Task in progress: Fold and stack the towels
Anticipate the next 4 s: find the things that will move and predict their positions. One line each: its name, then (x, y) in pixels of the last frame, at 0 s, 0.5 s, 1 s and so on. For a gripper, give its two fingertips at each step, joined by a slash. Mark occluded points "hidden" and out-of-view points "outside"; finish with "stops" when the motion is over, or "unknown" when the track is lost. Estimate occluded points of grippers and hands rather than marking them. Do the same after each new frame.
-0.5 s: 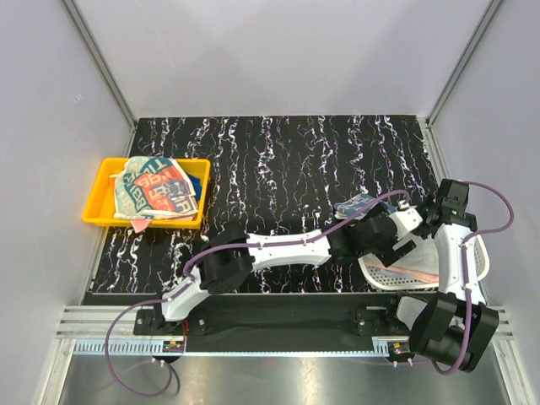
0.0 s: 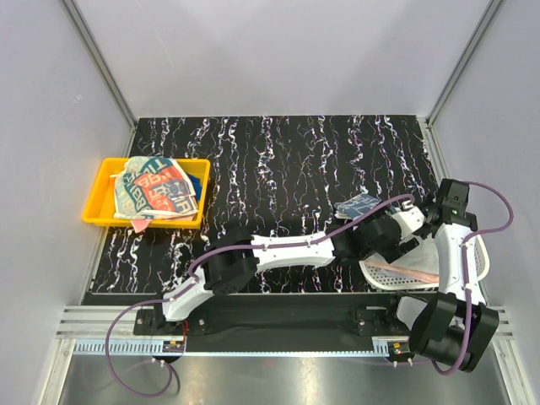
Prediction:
blue patterned towel: (367, 212) (369, 214) (372, 216) (377, 217) (398, 231) (408, 246) (414, 258) (412, 257) (409, 254)
robot's left gripper: (382, 219)/(400, 243) (386, 224)/(402, 247) (390, 234)/(390, 234) (390, 245)/(390, 245) (412, 236)/(412, 236) (422, 255)/(422, 256) (425, 255)/(436, 267) (381, 207)/(395, 214) (287, 189)/(308, 189)
robot's right gripper: (400, 222)/(400, 223) (401, 220)/(401, 220) (399, 221)/(399, 221) (407, 184)/(426, 209) (429, 154)/(448, 180) (429, 150)/(449, 176) (423, 154)/(443, 179) (414, 151)/(432, 175) (340, 167)/(365, 181)

